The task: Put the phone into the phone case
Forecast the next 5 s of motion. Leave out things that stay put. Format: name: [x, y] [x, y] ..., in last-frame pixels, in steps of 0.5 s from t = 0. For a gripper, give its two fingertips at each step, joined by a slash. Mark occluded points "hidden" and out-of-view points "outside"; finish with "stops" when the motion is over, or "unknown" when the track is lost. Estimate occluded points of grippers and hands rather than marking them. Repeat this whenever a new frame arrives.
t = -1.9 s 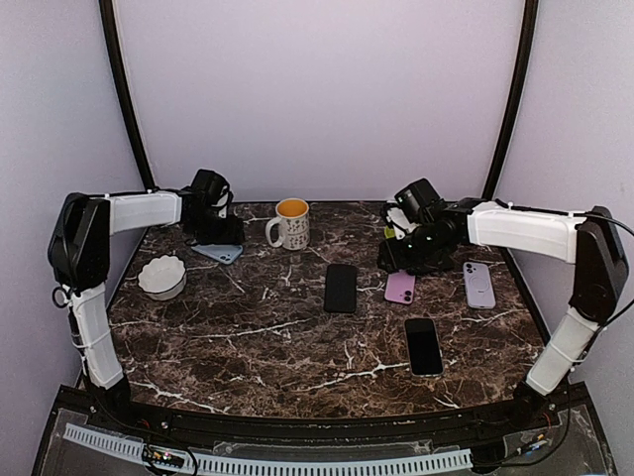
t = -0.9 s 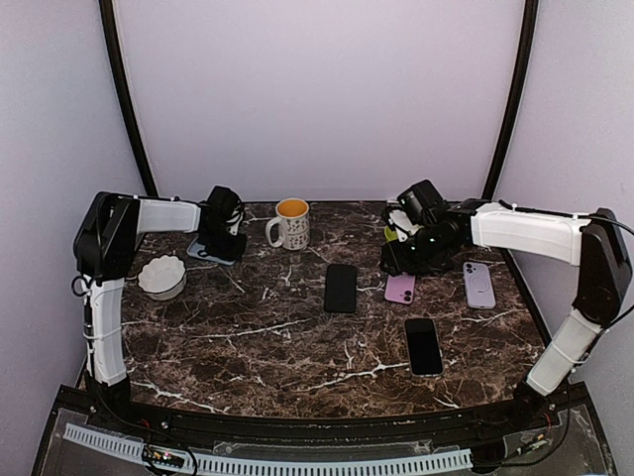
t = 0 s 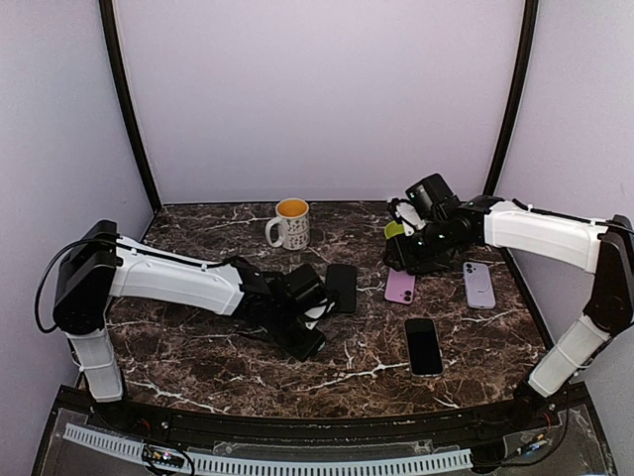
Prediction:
light blue phone case: [294, 334] [293, 338] [292, 339] [293, 341] [299, 339] [306, 340] [313, 344] [317, 347] stops
robot's left gripper: [312, 351]/[313, 351] [321, 328]/[337, 341] [285, 284]/[290, 286] [290, 303]/[293, 305] [283, 317]/[284, 318] [291, 351]/[292, 351] [295, 357]/[296, 358] [276, 299]/[301, 316] [262, 263]/[292, 281] [258, 265]/[287, 286] [258, 267]/[287, 288]
robot's right gripper: [385, 261]/[404, 256] [382, 266]/[400, 261] [323, 333]/[327, 329] [294, 367]/[295, 365] [319, 353]/[321, 351] [333, 341]/[335, 339] [346, 320]/[349, 318] [418, 262]/[454, 259] [466, 277]/[498, 282] [436, 266]/[467, 267] [394, 270]/[429, 274]

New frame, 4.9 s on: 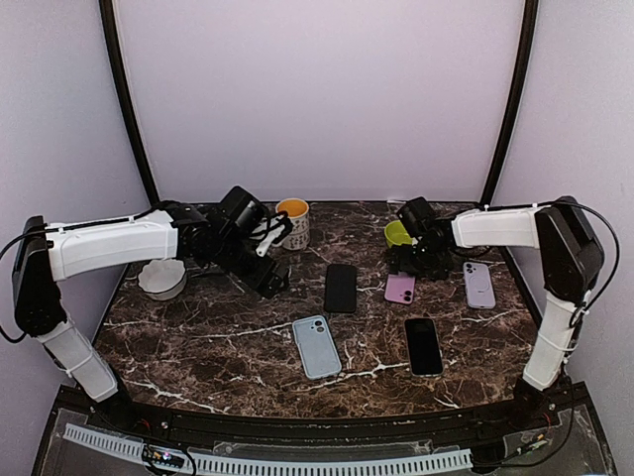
pink phone: [400, 282] [400, 282] [400, 282] [396, 299] [396, 300] [395, 303] [388, 311] [384, 329] [383, 338] [383, 342] [380, 338]
robot's left gripper: [258, 266]/[287, 287] [258, 270]/[286, 291] [257, 272]/[286, 294] [257, 272]/[285, 294] [257, 273]/[285, 294] [264, 280]/[290, 301] [293, 298]/[307, 333] [351, 317]/[350, 353] [367, 321]/[365, 347] [369, 330]/[367, 344] [367, 334]/[366, 339]
robot's right gripper: [395, 268]/[430, 272] [385, 278]/[421, 280] [386, 281]/[412, 282] [382, 301]/[408, 297] [383, 305]/[408, 301] [382, 305]/[408, 302] [376, 313]/[401, 309] [372, 333]/[395, 328] [373, 344]/[395, 337] stops

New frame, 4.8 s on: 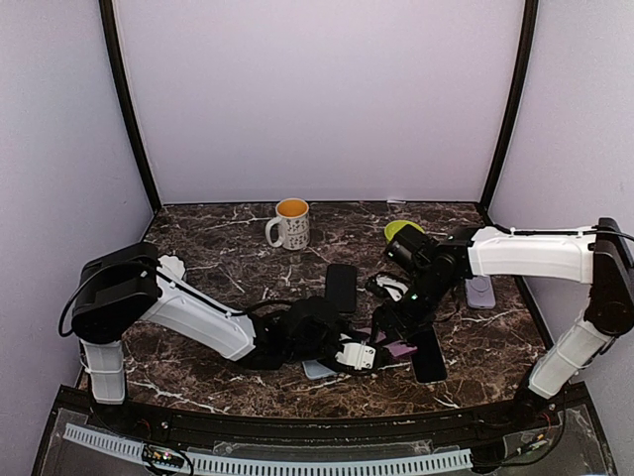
pink phone: [383, 343] [376, 332] [369, 292] [359, 228] [351, 220] [347, 218] [345, 219] [344, 219] [342, 218] [348, 217] [357, 229]
robot's left gripper: [367, 335]/[366, 340] [363, 334]/[363, 339] [365, 301]/[367, 305] [351, 247]/[355, 248] [346, 234]/[349, 235] [343, 238]/[346, 239] [341, 238]/[344, 239] [340, 237]/[343, 239] [338, 236]/[341, 237] [337, 236]/[340, 236] [306, 250]/[331, 262]
robot's right gripper: [373, 346]/[395, 339] [375, 318]/[402, 308] [406, 202]/[441, 200] [379, 194]/[412, 195] [332, 218]/[371, 215] [323, 215]/[363, 212] [320, 218]/[356, 213] [321, 218]/[349, 213] [318, 215]/[355, 209] [319, 212]/[347, 207] [336, 229]/[365, 223]

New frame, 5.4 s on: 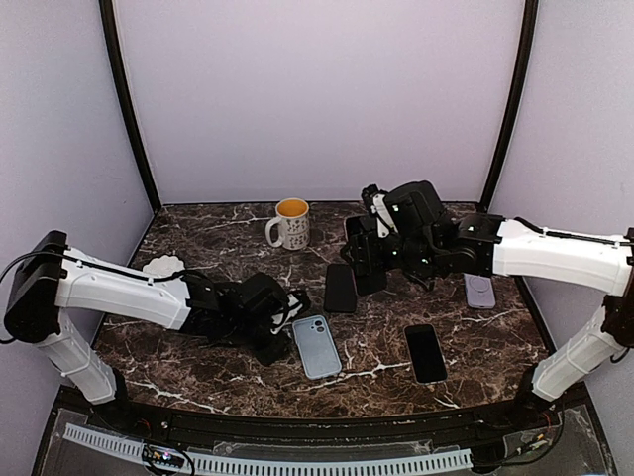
pink phone: [366, 255] [371, 264] [357, 290] [328, 329] [326, 336] [328, 340] [327, 340] [330, 346] stops
robot's left gripper: [279, 340]/[290, 351] [305, 354]/[313, 365] [264, 278]/[295, 295] [216, 249]/[253, 250] stops
robot's right gripper: [344, 251]/[373, 245] [351, 263]/[380, 256] [337, 278]/[365, 269] [308, 335]/[333, 321] [306, 336]/[332, 322] [308, 340]/[335, 326] [307, 340]/[334, 326] [310, 346]/[337, 332] [310, 347]/[336, 332] [307, 348]/[339, 331] [306, 345]/[341, 325]

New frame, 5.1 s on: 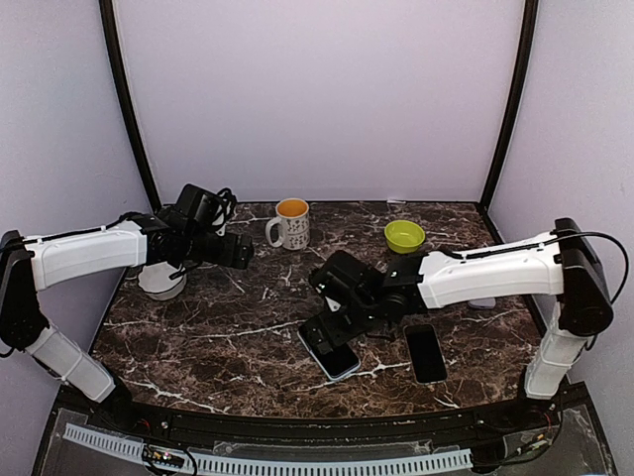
light blue phone case: [329, 351] [329, 351] [329, 351] [329, 351] [329, 351] [328, 351] [328, 351] [326, 342] [324, 328] [323, 311] [321, 306]
pink phone: [329, 348] [329, 348] [329, 348] [329, 348] [329, 348] [328, 349] [328, 349] [326, 340] [325, 326] [324, 310] [322, 305]
robot's left gripper: [216, 245]/[252, 252] [218, 246]/[253, 252] [219, 246]/[254, 253] [219, 246]/[254, 253] [219, 246]/[254, 253] [219, 246]/[254, 253] [221, 247]/[256, 254] [243, 256]/[272, 261] [286, 307]/[308, 299] [306, 303]/[315, 294] [310, 293]/[312, 291]
robot's right gripper: [312, 339]/[347, 320] [348, 351]/[357, 347] [351, 356]/[357, 353] [317, 351]/[353, 328] [316, 369]/[350, 346] [319, 366]/[346, 348] [319, 365]/[346, 347] [318, 352]/[345, 335] [319, 342]/[346, 325] [311, 324]/[340, 308] [310, 321]/[339, 306]

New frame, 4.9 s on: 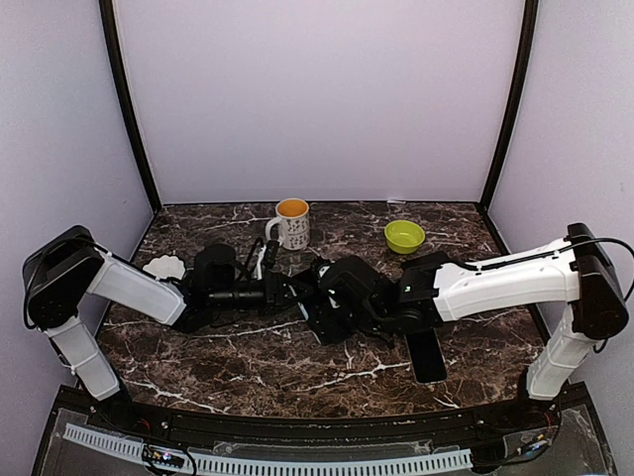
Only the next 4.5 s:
light blue phone case: [321, 307] [320, 302] [310, 291] [304, 288] [307, 278] [311, 259] [315, 244] [308, 236] [307, 236] [309, 242]
pink phone: [322, 306] [321, 302] [310, 291] [304, 290] [307, 280] [311, 261] [315, 246] [308, 238] [307, 238] [309, 244]
robot's left gripper: [309, 296]/[312, 292] [311, 289]/[313, 288] [300, 278]/[301, 280] [295, 276]/[294, 281] [298, 270]/[296, 280] [307, 265]/[306, 284] [320, 283]/[320, 288] [314, 274]/[315, 280] stops
robot's right gripper: [311, 322]/[339, 306] [309, 319]/[342, 300] [331, 305]/[352, 272] [324, 322]/[327, 299] [322, 311]/[322, 308] [327, 277]/[327, 274] [327, 276]/[327, 272] [331, 294]/[331, 269] [332, 283]/[332, 280] [334, 282]/[334, 263]

